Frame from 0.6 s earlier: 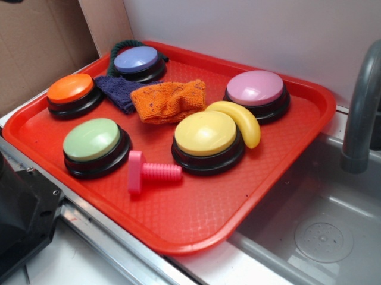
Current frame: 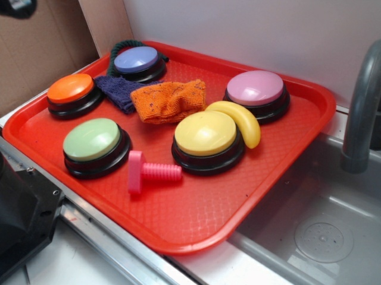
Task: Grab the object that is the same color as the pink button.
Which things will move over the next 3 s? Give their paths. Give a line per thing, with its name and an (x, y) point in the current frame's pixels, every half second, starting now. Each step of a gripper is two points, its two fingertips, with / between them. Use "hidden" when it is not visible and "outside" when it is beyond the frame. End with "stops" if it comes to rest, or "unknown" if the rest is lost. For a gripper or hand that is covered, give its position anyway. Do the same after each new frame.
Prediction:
pink toy bolt: (149, 172) (149, 172) (149, 172) (153, 176) (156, 180) (146, 168) (139, 162)
robot's right gripper: outside/(29, 18) (55, 84)/(99, 84) (109, 135)/(156, 134) (134, 163)/(181, 164) (141, 171)/(172, 172) (143, 172)/(165, 173) (127, 119)/(149, 118)

